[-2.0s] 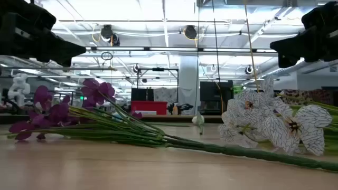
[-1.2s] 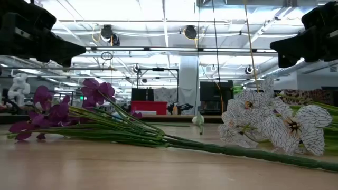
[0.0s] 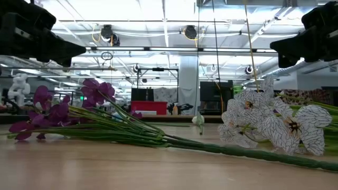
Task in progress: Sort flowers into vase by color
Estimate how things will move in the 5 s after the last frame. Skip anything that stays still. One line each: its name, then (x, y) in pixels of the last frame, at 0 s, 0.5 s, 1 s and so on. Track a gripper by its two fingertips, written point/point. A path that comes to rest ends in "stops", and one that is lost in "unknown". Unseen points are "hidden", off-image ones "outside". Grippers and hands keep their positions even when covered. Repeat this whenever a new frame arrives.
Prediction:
robot's left gripper: (84, 51)/(84, 51) (84, 51)/(84, 51) (84, 51)/(84, 51) (84, 51)/(84, 51) (84, 51)/(84, 51) (84, 51)/(84, 51) (84, 51)/(84, 51) (85, 51)/(85, 51) (85, 52)/(85, 52) (90, 42)/(90, 42) outside
robot's right gripper: (271, 46)/(271, 46) (271, 46)/(271, 46) (271, 46)/(271, 46) (271, 46)/(271, 46) (274, 31)/(274, 31) outside outside outside outside outside (218, 6)/(218, 6)

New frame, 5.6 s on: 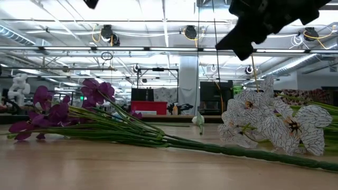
purple flower bunch: (135, 129) (135, 129) (135, 129) (135, 129) (135, 129) (135, 129) (135, 130) (138, 131) (133, 128) (134, 47) (163, 3)
robot's left gripper: outside (151, 21)/(151, 21) (153, 39)/(153, 39) (140, 41)/(140, 41) (121, 47)/(121, 47) (114, 44)/(114, 44) (114, 42)/(114, 42) (114, 42)/(114, 42) (114, 42)/(114, 42) (113, 29)/(113, 29) (107, 10)/(107, 10)
robot's right gripper: (216, 49)/(216, 49) (222, 52)/(222, 52) (208, 50)/(208, 50) (170, 46)/(170, 46) (138, 71)/(143, 76) (130, 95)/(145, 105) (118, 119)/(134, 122) (125, 126)/(132, 127) (123, 120)/(123, 120) (135, 24)/(135, 24) outside

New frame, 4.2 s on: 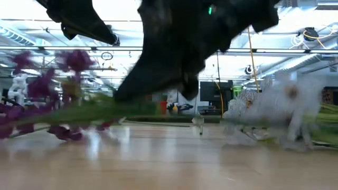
purple flower bunch: (117, 109) (145, 5) (174, 1) hidden hidden hidden hidden hidden hidden (165, 3) (190, 3)
robot's left gripper: (115, 41)/(115, 41) (110, 17)/(110, 17) (109, 7)/(109, 7) outside outside outside outside outside outside outside outside
robot's right gripper: (118, 91)/(118, 91) outside outside outside outside outside outside outside outside outside outside

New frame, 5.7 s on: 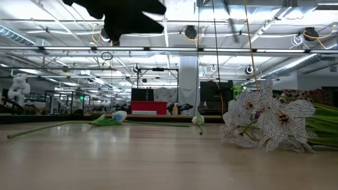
purple flower bunch: (226, 3) (261, 22) (286, 63) (298, 82) (302, 94) (307, 105) (309, 109) stops
robot's left gripper: (163, 28)/(164, 11) (161, 33)/(163, 18) (160, 35)/(162, 20) (160, 35)/(162, 21) (160, 35)/(162, 21) (160, 35)/(163, 21) (149, 41)/(158, 36) (115, 100)/(127, 100) (85, 109)/(97, 111) (87, 116)/(99, 119) (86, 123)/(94, 126)
robot's right gripper: outside (260, 22)/(260, 23) (285, 67)/(285, 67) (299, 86)/(300, 87) (301, 98)/(303, 99) (310, 106)/(319, 108) (289, 69)/(298, 73) (254, 28)/(258, 36) (252, 34)/(256, 41) (250, 33)/(255, 40) (250, 32)/(255, 40)

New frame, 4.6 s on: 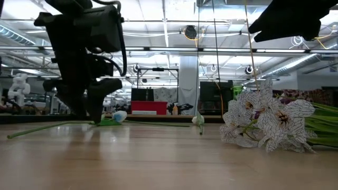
blue and white rose: (78, 123) (82, 123) (100, 115) (118, 106) (126, 108) (128, 118) (137, 128) (140, 127) stops
robot's left gripper: (85, 119)/(97, 122) (87, 124)/(93, 125) (127, 107)/(127, 107) (137, 93)/(138, 93) (140, 114)/(142, 113) (140, 115)/(142, 114) (137, 105)/(150, 98) (145, 57)/(151, 55) (141, 60)/(147, 59) (138, 58)/(143, 55) (137, 57)/(142, 53)
robot's right gripper: (250, 32)/(255, 40) (250, 32)/(255, 40) (249, 31)/(254, 39) (248, 29)/(253, 37) (250, 30)/(254, 40) (235, 33)/(241, 43) (218, 50)/(227, 58) (193, 93)/(203, 98) (195, 121)/(206, 120) (199, 126)/(208, 125) (204, 124)/(205, 124)

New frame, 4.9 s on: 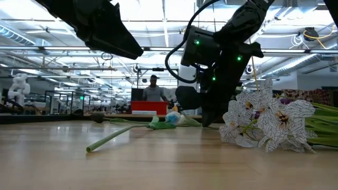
white rose: (199, 124) (198, 98) (198, 49) (198, 34) (189, 43) (188, 44) (188, 44) (180, 40) (161, 40) (150, 49) (131, 57)
robot's left gripper: (137, 57)/(142, 53) (137, 57)/(142, 53) (137, 55)/(145, 51) (152, 33)/(161, 20) (155, 35)/(165, 20) (167, 39)/(180, 20) (174, 39)/(186, 15) (177, 33)/(183, 20) (181, 22)/(181, 22) (179, 26)/(180, 26) (163, 40)/(164, 39)
robot's right gripper: (205, 125)/(205, 125) (199, 96)/(199, 96) (193, 45)/(193, 45) (194, 28)/(194, 28) (183, 39)/(183, 39) (183, 38)/(183, 38) (181, 37)/(181, 37) (180, 31)/(180, 31) (175, 30)/(175, 30) (169, 23)/(173, 29) (203, 33)/(210, 46)

